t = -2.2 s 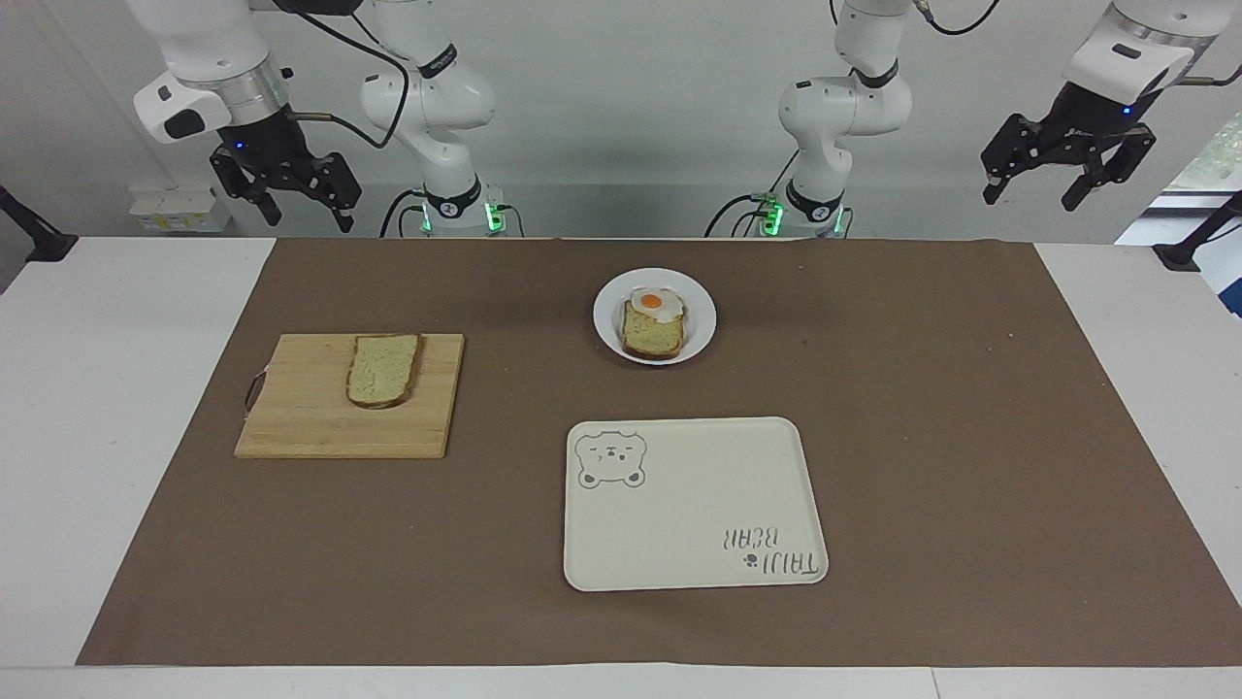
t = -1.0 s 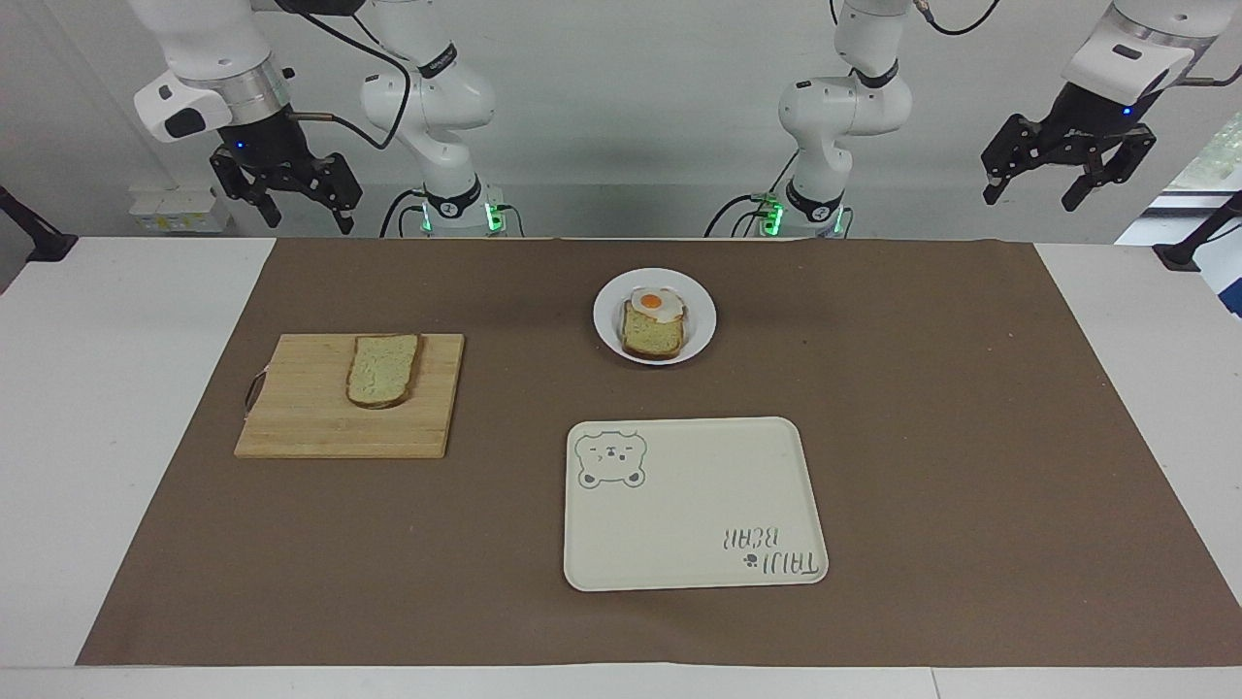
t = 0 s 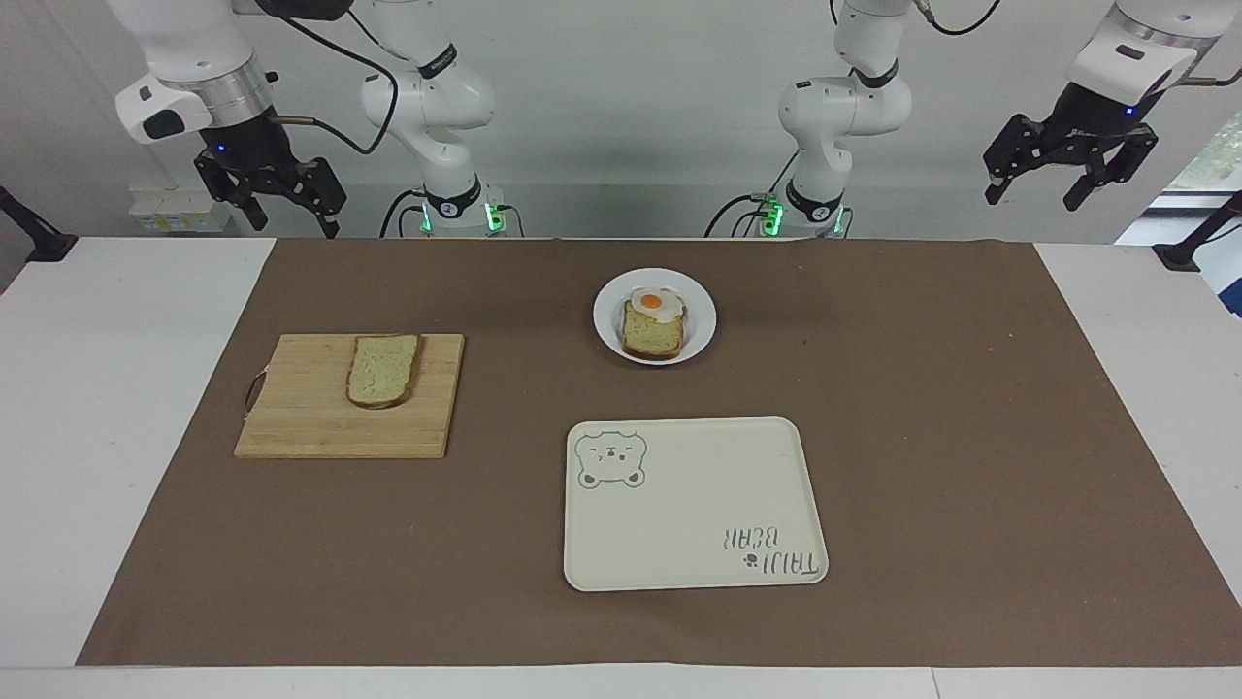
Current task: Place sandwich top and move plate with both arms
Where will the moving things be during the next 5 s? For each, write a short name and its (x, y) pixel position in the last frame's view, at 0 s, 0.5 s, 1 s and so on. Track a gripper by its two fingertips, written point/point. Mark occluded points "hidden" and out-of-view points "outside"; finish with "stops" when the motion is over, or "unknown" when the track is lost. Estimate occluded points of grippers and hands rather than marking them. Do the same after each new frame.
robot's right gripper: (265, 226)/(331, 233) (261, 232)/(327, 239) (260, 243)/(326, 251) (268, 243)/(333, 250) (266, 243)/(332, 250) (266, 239)/(333, 245) (270, 245)/(336, 250) (270, 284)/(334, 286) (285, 338)/(346, 334) (289, 360)/(346, 352) (310, 368)/(364, 359)

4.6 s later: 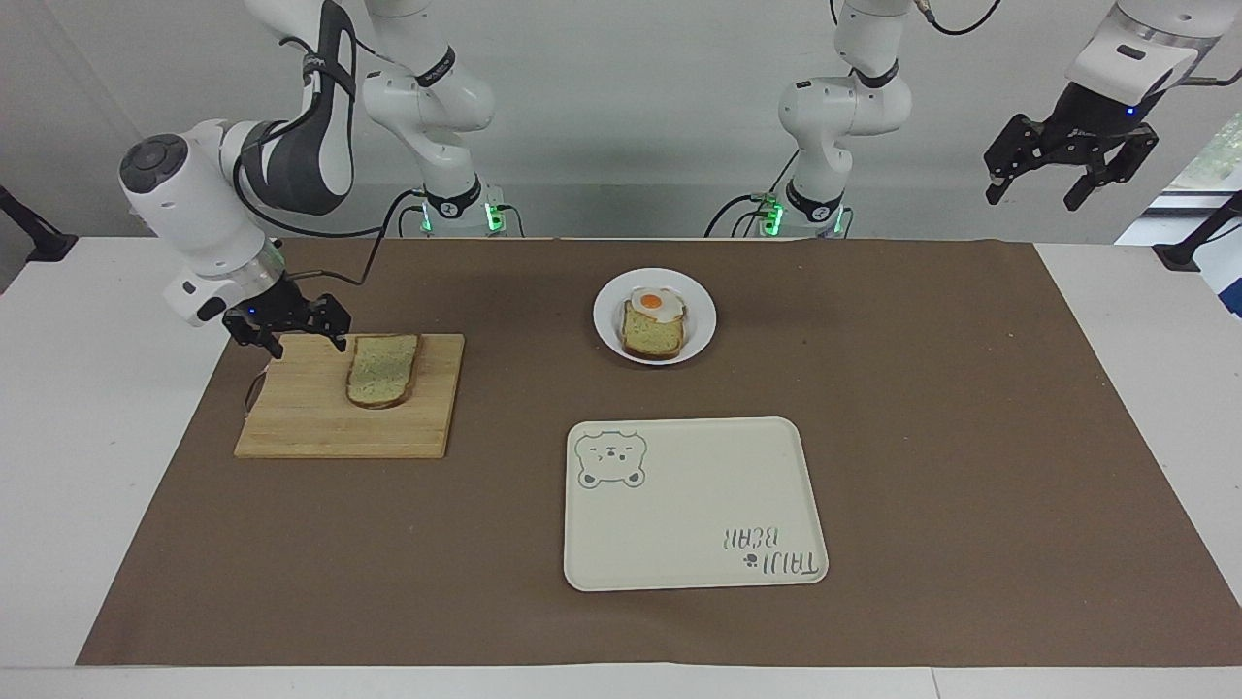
plain bread slice: (384, 369) (384, 369) (384, 369) (383, 370) (383, 371) (384, 371) (384, 372) (371, 355) (374, 332) (455, 334) (504, 338)
robot's right gripper: (299, 362)/(355, 354) (314, 369)/(366, 360) (326, 375)/(376, 367) (341, 380)/(383, 372) (356, 379)/(375, 376) (361, 379)/(366, 378) (354, 378)/(359, 377) (336, 351)/(342, 349) (332, 330)/(338, 328) (441, 329)/(447, 328) (523, 331)/(529, 329)

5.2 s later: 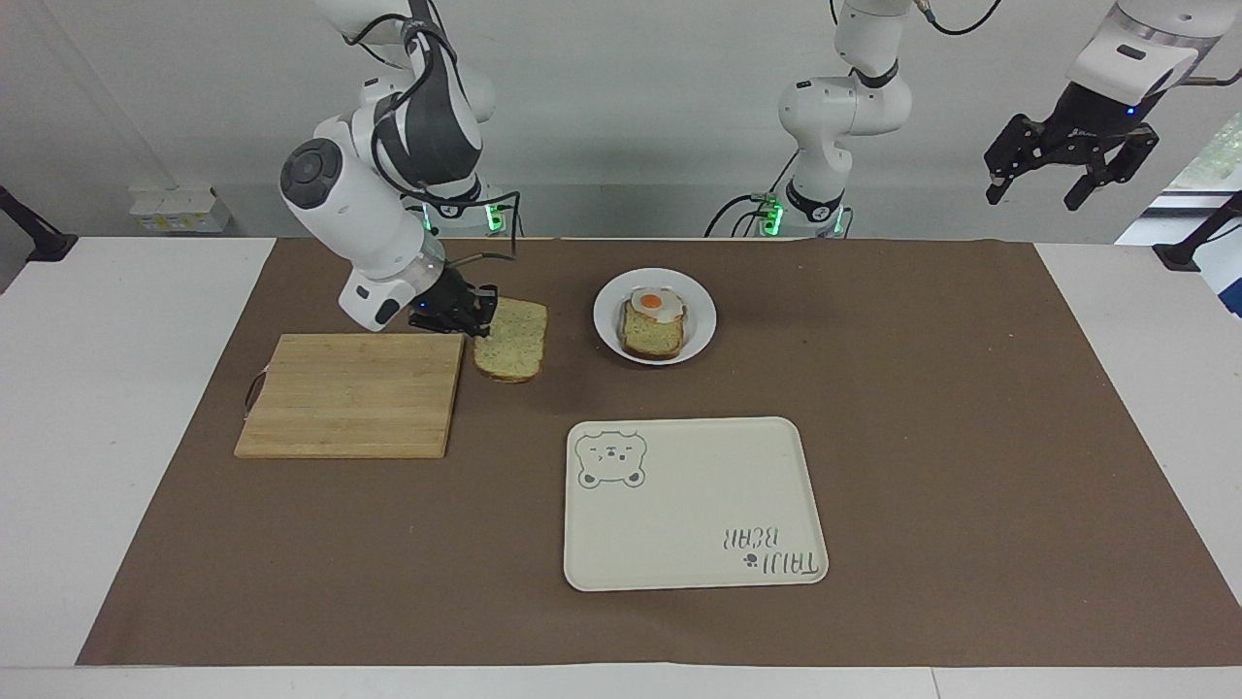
plain bread slice: (510, 340) (617, 320) (652, 310) stops
robot's left gripper: (995, 199)/(1068, 203) (995, 199)/(1068, 203) (995, 199)/(1068, 203) (995, 199)/(1068, 203) (995, 199)/(1068, 203) (995, 199)/(1068, 203) (995, 199)/(1068, 203) (995, 199)/(1068, 203) (995, 199)/(1068, 203) (972, 197)/(1041, 206) (849, 256)/(898, 276)
robot's right gripper: (546, 326)/(552, 324) (612, 318)/(618, 316) (623, 313)/(628, 311) (637, 311)/(642, 309) (636, 321)/(641, 319) (621, 340)/(659, 324) (560, 353)/(613, 334) (487, 340)/(545, 326) (398, 315)/(461, 309) (346, 303)/(409, 302) (288, 255)/(352, 259)

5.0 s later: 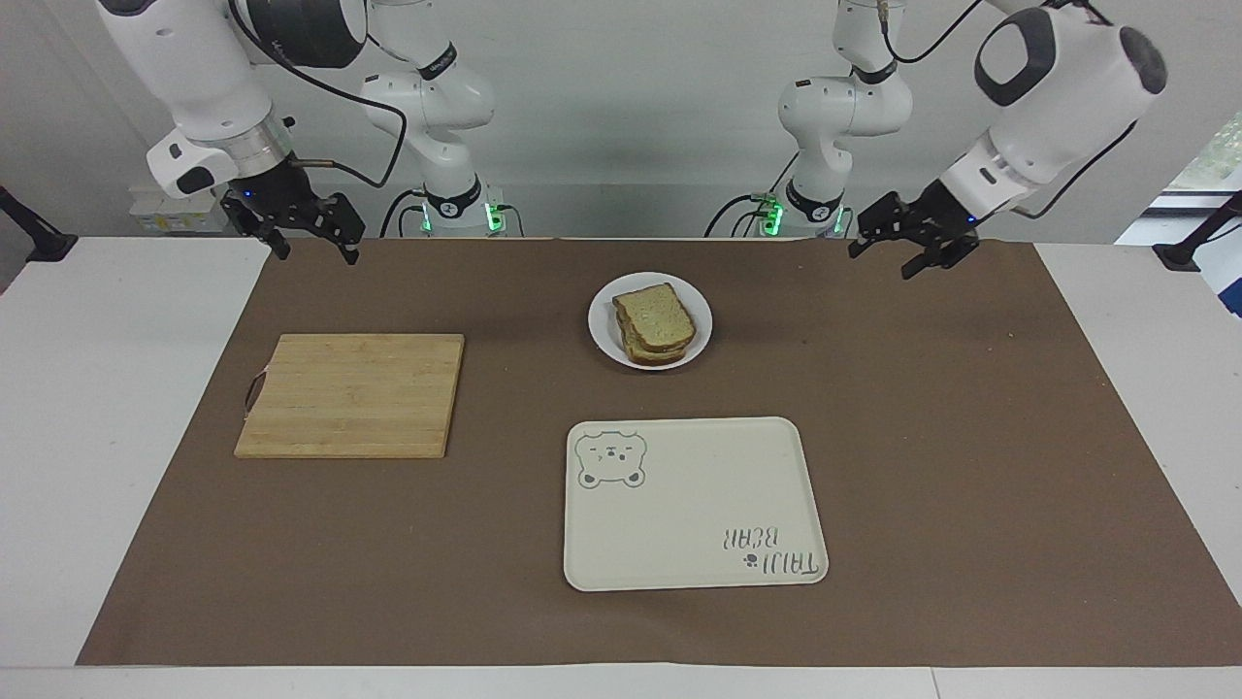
plain bread slice: (656, 317) (656, 317) (656, 317) (656, 317) (654, 317) (648, 317) (655, 320) (689, 331) (708, 395) (712, 471) (703, 494)
round white plate: (650, 320) (650, 320) (650, 320) (650, 320) (649, 320) (644, 320) (651, 324) (681, 336) (702, 400) (708, 479) (703, 500)
bread slice with egg topping: (652, 332) (652, 332) (652, 332) (652, 332) (651, 332) (646, 332) (653, 335) (685, 348) (706, 414) (712, 493) (705, 515)
robot's left gripper: (862, 250)/(912, 269) (760, 287)/(793, 312) (734, 285)/(755, 314) (712, 294)/(730, 317) (700, 308)/(715, 324) (689, 319)/(690, 320) (697, 323)/(698, 324) (734, 334)/(734, 335) (761, 397)/(762, 399) (768, 470)/(769, 470) (756, 477)/(767, 485)
robot's right gripper: (292, 258)/(355, 262) (267, 231)/(331, 237) (263, 222)/(328, 227) (261, 205)/(328, 210) (260, 209)/(329, 210) (255, 210)/(326, 210) (255, 210)/(326, 210) (255, 210)/(326, 210) (252, 210)/(323, 210) (243, 226)/(314, 227) (244, 228)/(316, 228)

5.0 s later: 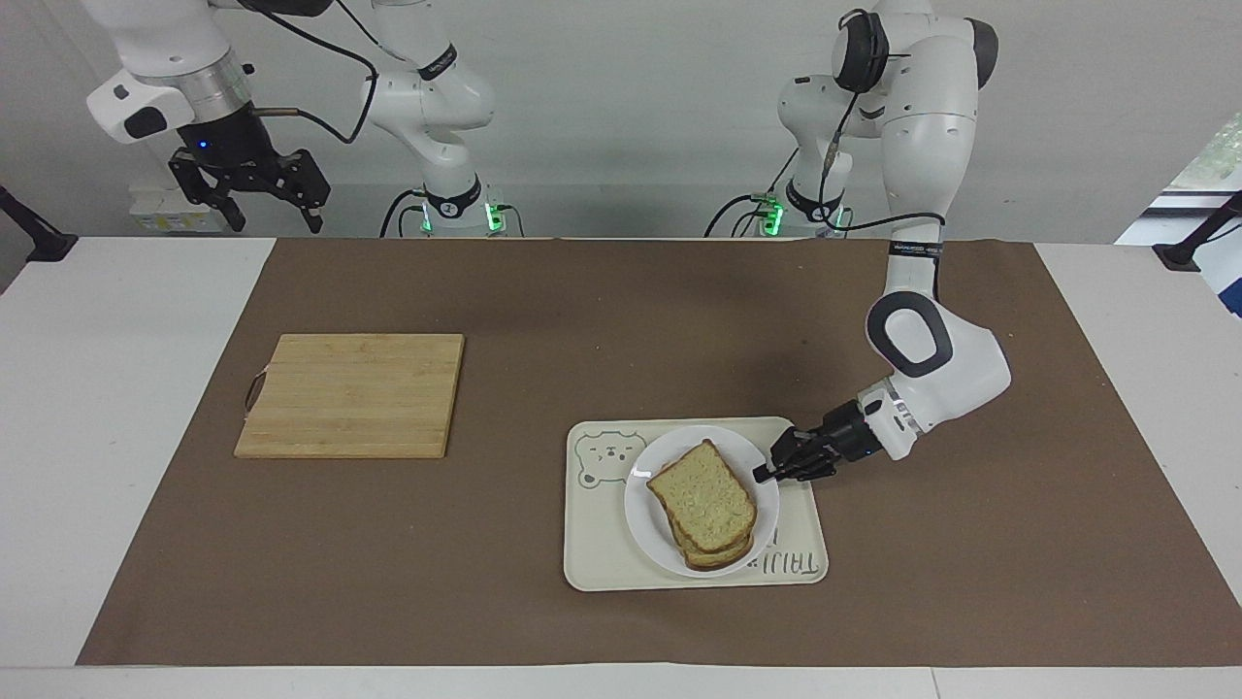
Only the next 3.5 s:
robot's left gripper: (755, 477)/(769, 485) (813, 471)/(853, 491) (934, 405)/(998, 428) (1008, 281)/(1085, 298) (1015, 203)/(1094, 215) (1015, 199)/(1093, 211) (1036, 199)/(1113, 207) (1022, 196)/(1097, 203)

